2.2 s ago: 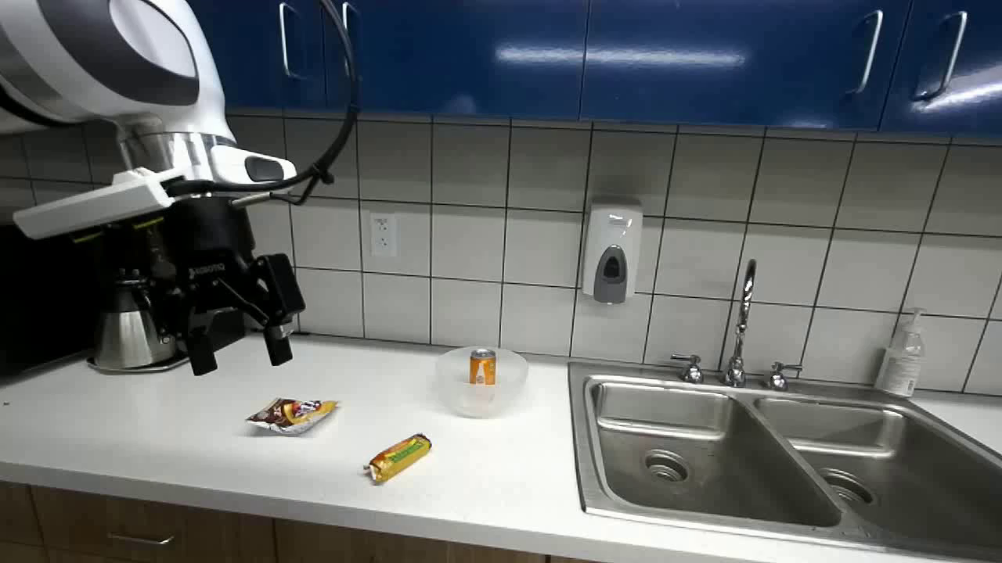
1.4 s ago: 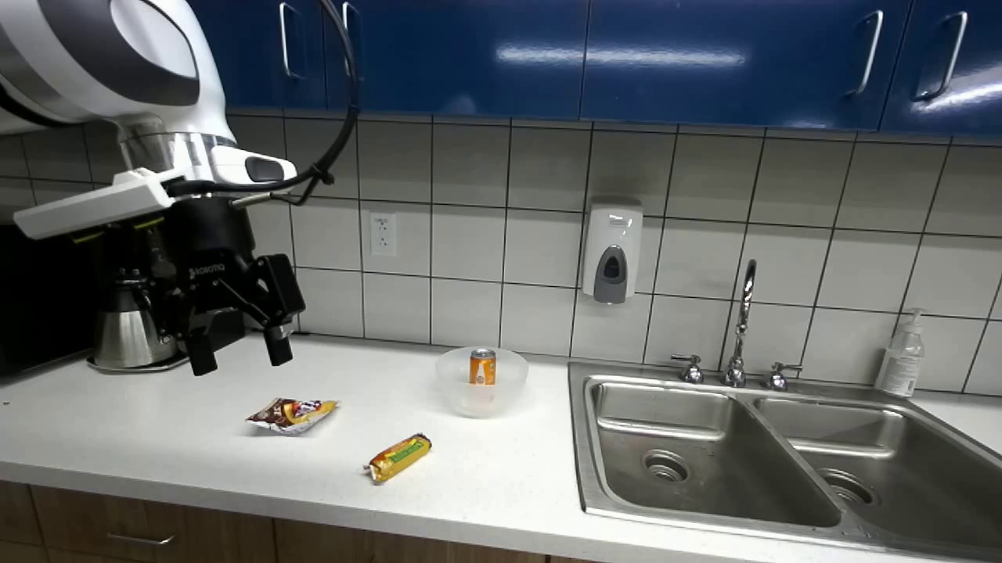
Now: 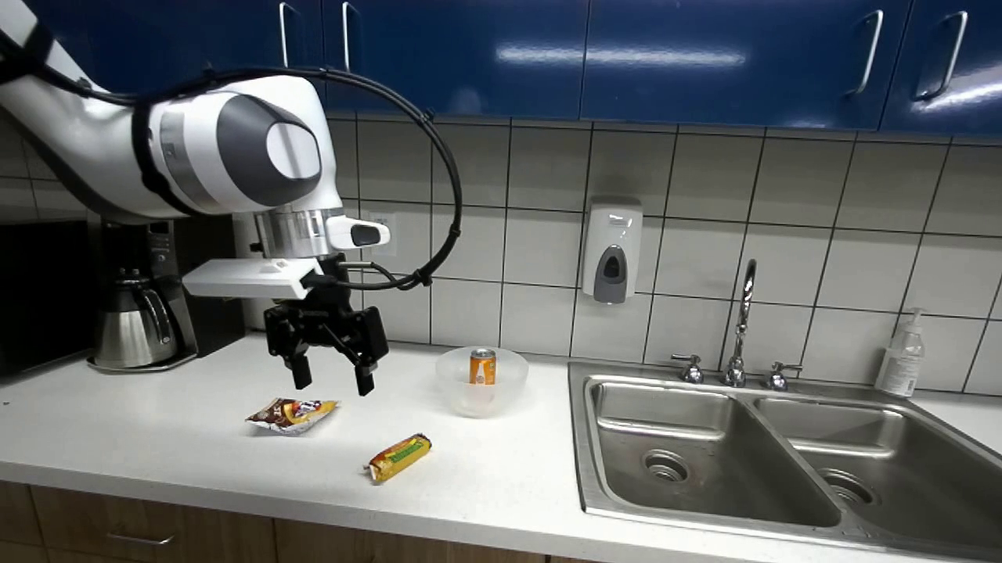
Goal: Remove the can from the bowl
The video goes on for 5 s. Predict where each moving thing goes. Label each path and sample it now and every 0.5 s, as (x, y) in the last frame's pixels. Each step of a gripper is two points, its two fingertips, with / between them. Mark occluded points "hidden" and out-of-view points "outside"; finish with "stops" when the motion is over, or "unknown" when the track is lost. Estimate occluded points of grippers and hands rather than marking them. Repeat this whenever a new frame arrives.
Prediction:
gripper: (366, 391)/(306, 387) (421, 393)/(366, 389) (465, 396)/(415, 391) (487, 377)/(441, 375) (496, 380)/(453, 375) (493, 378)/(454, 373) (493, 374)/(455, 371) (502, 373)/(466, 369) (511, 365)/(475, 363) (513, 370)/(478, 368) (507, 375)/(484, 373)

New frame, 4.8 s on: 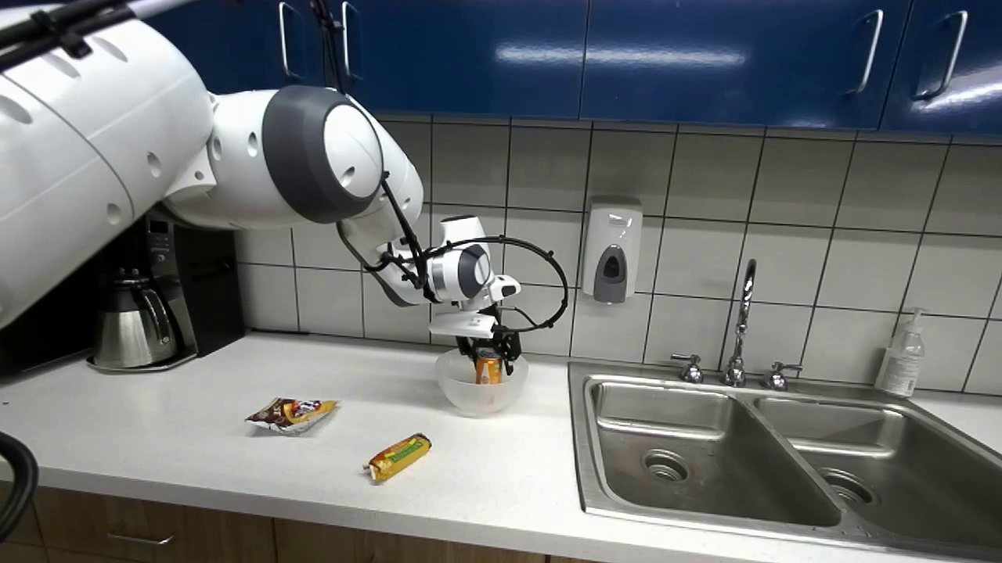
orange soda can: (487, 374) (490, 374) (487, 372) (477, 363) (463, 353) (458, 342) (453, 332) (436, 325) (414, 331) (395, 347) (381, 366)
gripper: (510, 374)/(480, 372) (507, 375)/(484, 373) (505, 374)/(481, 372) (494, 361)/(471, 360) (479, 352)/(456, 351) (477, 340)/(453, 339) (472, 329)/(448, 328) (455, 319)/(430, 318) (432, 325)/(406, 323) (415, 344)/(388, 342) (400, 362)/(372, 361)

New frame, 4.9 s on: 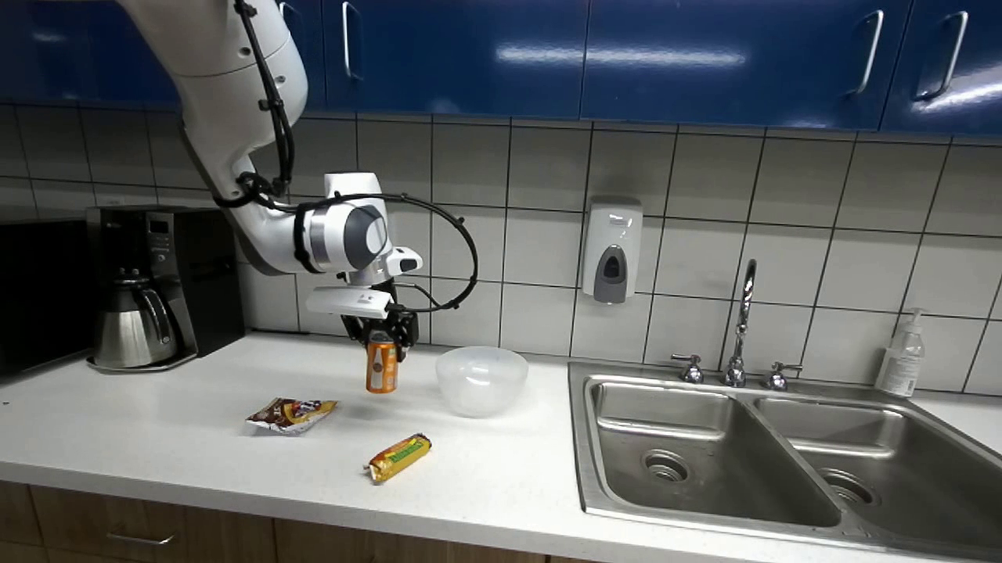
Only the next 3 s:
orange soda can: (382, 364) (373, 379) (364, 399) (359, 413) stops
gripper: (402, 360)/(374, 358) (393, 374)/(365, 373) (386, 392)/(356, 391) (381, 406)/(350, 406) (386, 396)/(340, 395) (387, 368)/(340, 368) (359, 349)/(307, 347)

